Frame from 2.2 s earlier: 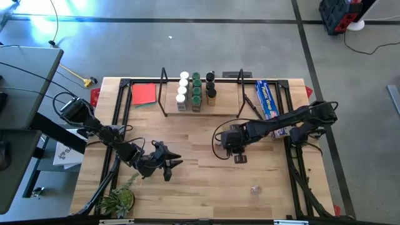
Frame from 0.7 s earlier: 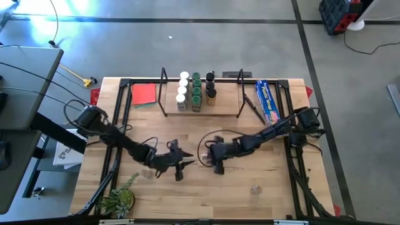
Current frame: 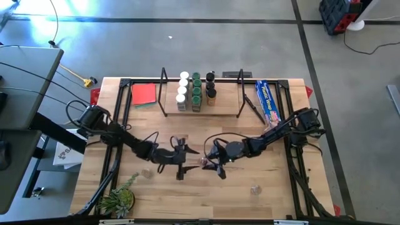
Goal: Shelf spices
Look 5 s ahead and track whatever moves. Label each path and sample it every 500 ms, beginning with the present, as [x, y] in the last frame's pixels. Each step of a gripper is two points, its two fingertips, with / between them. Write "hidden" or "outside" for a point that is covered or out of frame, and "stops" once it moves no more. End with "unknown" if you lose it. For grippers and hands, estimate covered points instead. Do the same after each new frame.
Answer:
robot's left gripper: [199, 154]/[199, 167] [207, 160]/[205, 171] [207, 160]/[205, 169] [205, 159]/[204, 168] [203, 156]/[202, 164] [202, 155]/[201, 166] [203, 156]/[203, 165] [204, 155]/[203, 166] [204, 156]/[203, 166] [204, 157]/[204, 165] [202, 150]/[202, 158]
robot's right gripper: [202, 168]/[201, 162] [203, 169]/[202, 163] [203, 169]/[202, 163] [203, 167]/[202, 161] [202, 166]/[201, 159] [203, 165]/[202, 158] [203, 165]/[202, 159] [203, 166]/[202, 159] [202, 168]/[202, 161] [202, 168]/[202, 161] [216, 164]/[217, 154]

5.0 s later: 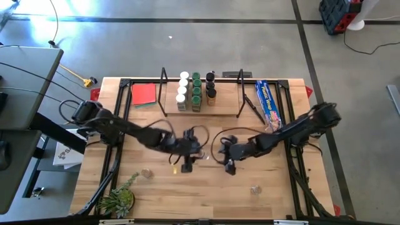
small clear spice jar: [201, 154] hidden hidden hidden hidden [230, 104] [231, 104] hidden hidden hidden hidden
robot's left gripper: [202, 150]/[202, 158] [221, 96]/[221, 103] [224, 86]/[224, 94] [228, 94]/[227, 101] [227, 95]/[227, 102] [229, 94]/[229, 103] [222, 91]/[222, 101] [191, 89]/[193, 99] [167, 107]/[171, 116] [165, 116]/[170, 124] [164, 113]/[169, 122]
robot's right gripper: [216, 164]/[217, 154] [234, 154]/[238, 144] [235, 153]/[239, 144] [235, 153]/[239, 144] [235, 153]/[239, 144] [234, 154]/[239, 144] [227, 141]/[231, 132] [224, 105]/[224, 102] [221, 106]/[221, 105] [224, 108]/[224, 106] [229, 103]/[229, 101]

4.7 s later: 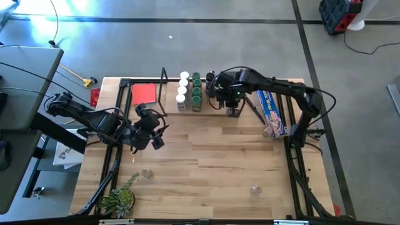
robot's right gripper: [227, 106]/[227, 105] [230, 103]/[230, 101] [231, 104]/[231, 103] [226, 100]/[226, 98] [224, 91]/[225, 90] [224, 85]/[225, 84] [231, 104]/[231, 104] [265, 135]/[265, 134] [267, 139]/[270, 128] [269, 138]/[272, 128] [264, 140]/[267, 130]

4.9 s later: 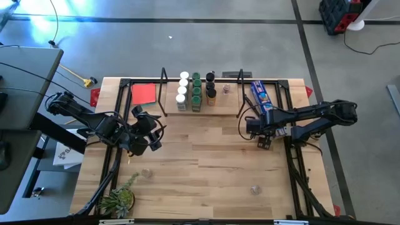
robot's left gripper: [162, 116]/[166, 125] [163, 118]/[168, 126] [163, 119]/[168, 127] [164, 121]/[168, 129] [164, 123]/[168, 132] stops
robot's right gripper: [264, 140]/[267, 130] [255, 138]/[258, 129] [257, 137]/[260, 130] [259, 138]/[263, 133] [251, 135]/[252, 135] [267, 143]/[269, 138] [266, 147]/[270, 138] [263, 145]/[266, 140] [249, 142]/[252, 137] [224, 120]/[227, 114] [226, 109]/[228, 103]

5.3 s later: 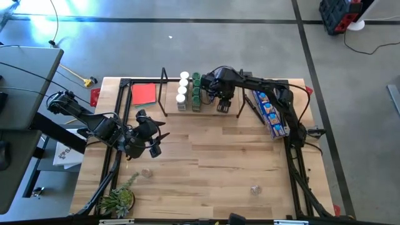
robot's left gripper: [166, 123]/[170, 132] [166, 124]/[170, 133] [166, 124]/[170, 133] [166, 124]/[170, 133] [166, 125]/[170, 134] [166, 127]/[170, 136] [165, 133]/[168, 142] [162, 149]/[165, 159] [164, 164]/[166, 173] [162, 171]/[165, 180] [162, 171]/[165, 181]
robot's right gripper: [228, 104]/[230, 98] [228, 101]/[230, 95] [227, 104]/[229, 96] [231, 99]/[233, 90] [228, 110]/[228, 105] [226, 103]/[227, 98] [224, 114]/[225, 108] [237, 183]/[236, 176] [243, 199]/[244, 189] [268, 201]/[271, 187] [257, 199]/[258, 185]

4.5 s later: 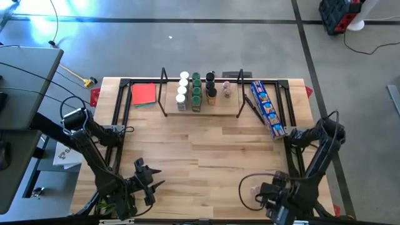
small clear spice jar: [256, 190] hidden hidden hidden hidden hidden hidden hidden hidden [228, 100] [228, 100]
robot's left gripper: [162, 171]/[165, 180] [162, 171]/[165, 181] [162, 172]/[165, 181] [164, 169]/[168, 178] [165, 168]/[169, 177] [165, 167]/[168, 176] [165, 167]/[168, 177] [165, 168]/[168, 177] [165, 168]/[168, 177] [143, 189]/[145, 198] [137, 173]/[139, 179]
robot's right gripper: [268, 201]/[271, 187] [257, 199]/[258, 185] [249, 196]/[250, 189] [220, 143]/[221, 137] [222, 114]/[223, 108] [224, 106]/[224, 101] [227, 109]/[227, 103] [226, 106]/[228, 99] [227, 102]/[229, 94] [221, 137]/[222, 126] [220, 153]/[223, 142]

